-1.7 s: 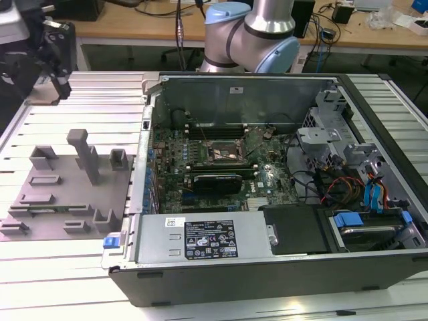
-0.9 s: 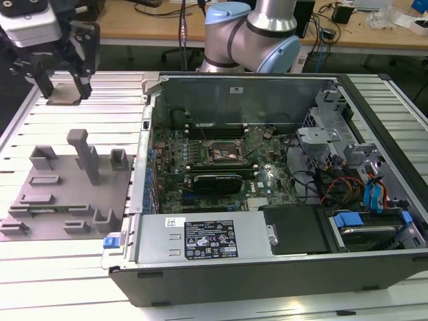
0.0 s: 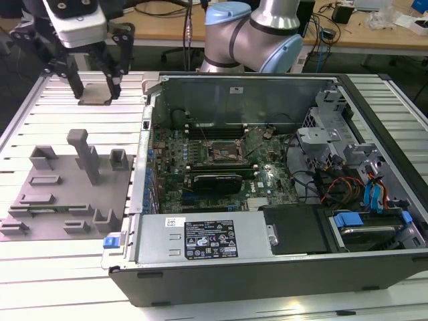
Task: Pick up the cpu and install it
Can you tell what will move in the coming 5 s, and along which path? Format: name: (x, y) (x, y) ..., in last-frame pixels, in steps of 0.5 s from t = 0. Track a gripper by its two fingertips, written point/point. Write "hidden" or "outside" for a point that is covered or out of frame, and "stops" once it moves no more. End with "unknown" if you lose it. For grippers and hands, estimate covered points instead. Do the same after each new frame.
square silver CPU: (96, 94) (110, 94) (127, 94) (147, 94) (167, 94) (185, 94) (201, 94) (220, 95) (230, 101) (235, 112) (234, 114)
gripper: (113, 98)/(83, 98) (127, 98)/(96, 98) (142, 98)/(111, 98) (159, 98)/(129, 98) (182, 98)/(153, 98) (204, 98)/(174, 98) (218, 98)/(189, 98) (236, 98)/(207, 98) (246, 98)/(217, 98) (247, 115)/(220, 114) (247, 118)/(221, 117)

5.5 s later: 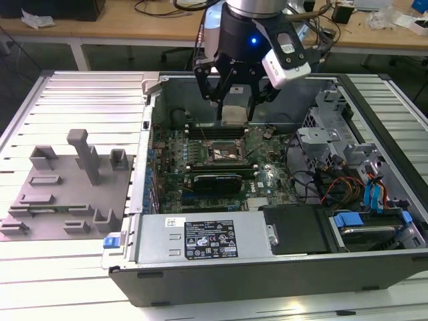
square silver CPU: (234, 116) (233, 117) (232, 120) (231, 123) (230, 125) (229, 126) (229, 127) (228, 128) (228, 130) stops
gripper: (246, 119)/(220, 118) (245, 120)/(220, 119) (244, 122)/(219, 121) (243, 125)/(218, 125) (242, 128)/(218, 127) (240, 128)/(217, 128) (239, 129)/(217, 129) (239, 131)/(216, 131) (238, 133)/(216, 133) stops

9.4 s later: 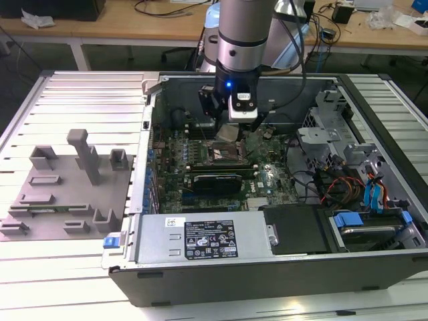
gripper: (238, 140)/(219, 132) (238, 140)/(220, 132) (238, 141)/(221, 131) (238, 142)/(222, 131) (237, 143)/(223, 131) (237, 143)/(224, 131) (236, 144)/(226, 130) (236, 145)/(227, 131) (235, 145)/(228, 131) stops

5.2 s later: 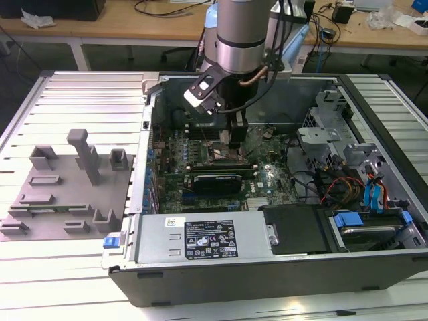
square silver CPU: (231, 137) (231, 138) (230, 140) (228, 142) (228, 143) (227, 144) (226, 145) stops
gripper: (233, 148)/(231, 133) (233, 149)/(230, 135) (232, 150)/(229, 136) (230, 152)/(227, 138) (229, 153)/(227, 139) (229, 155)/(226, 141) (228, 156)/(225, 142) (227, 157)/(224, 143) stops

